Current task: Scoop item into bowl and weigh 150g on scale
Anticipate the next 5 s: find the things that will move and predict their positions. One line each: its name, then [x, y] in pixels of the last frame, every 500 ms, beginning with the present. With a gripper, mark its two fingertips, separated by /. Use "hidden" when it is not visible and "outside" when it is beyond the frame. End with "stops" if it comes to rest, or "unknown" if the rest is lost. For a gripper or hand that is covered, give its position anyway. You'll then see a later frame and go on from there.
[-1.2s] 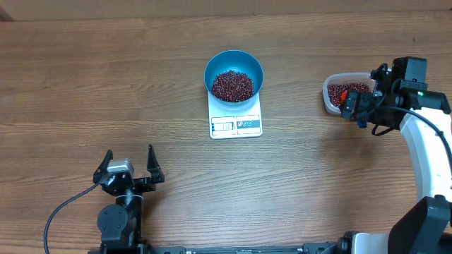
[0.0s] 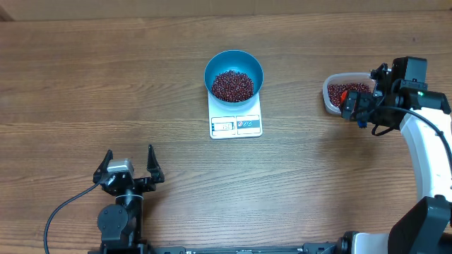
robot's right gripper: [343, 108]/[377, 114] [354, 83]/[391, 88] [369, 59]/[415, 59] [354, 104]/[397, 101] [341, 127]/[379, 126] [335, 136]/[370, 137] [331, 142]/[367, 141] [334, 141]/[371, 140] stops

